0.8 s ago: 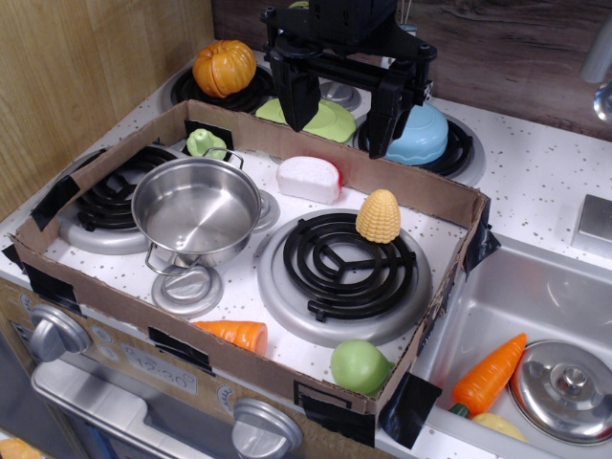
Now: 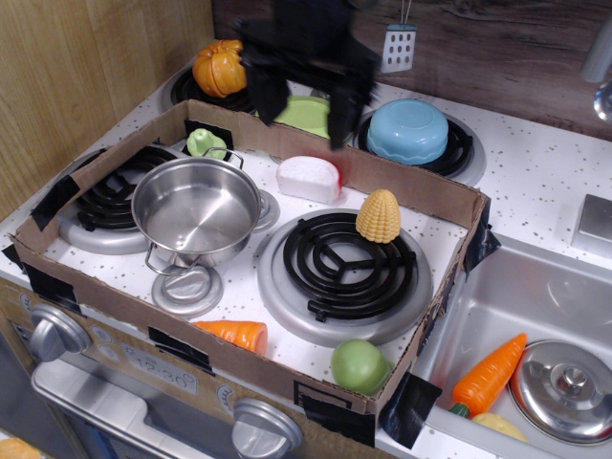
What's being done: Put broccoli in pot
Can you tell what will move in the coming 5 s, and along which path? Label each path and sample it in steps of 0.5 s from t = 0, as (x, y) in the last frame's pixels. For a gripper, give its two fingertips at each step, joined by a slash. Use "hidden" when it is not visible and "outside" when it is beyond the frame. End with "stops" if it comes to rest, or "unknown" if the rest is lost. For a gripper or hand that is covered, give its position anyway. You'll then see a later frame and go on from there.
light green toy broccoli: (206, 145) (206, 145) (206, 145) (206, 145) (206, 145) (206, 145) (206, 145) (208, 144) (208, 144) (216, 136) (203, 117)
black robot gripper: (267, 124)/(337, 148) (238, 107)/(299, 127) (222, 106)/(280, 122) (206, 104)/(263, 114) (195, 119)/(252, 131) (188, 127)/(244, 140) (183, 131)/(238, 145) (187, 134)/(234, 147) (193, 136)/(222, 144) (202, 130)/(224, 136) (189, 111)/(210, 118)

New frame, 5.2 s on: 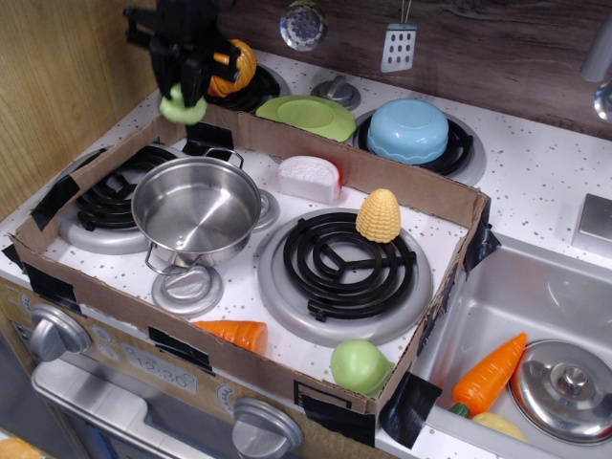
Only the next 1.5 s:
light green toy broccoli: (182, 106) (182, 118) (182, 129) (183, 139)
black robot gripper: (168, 99)/(189, 106) (168, 111)/(191, 119) (167, 124)/(193, 131) (166, 134)/(195, 142)

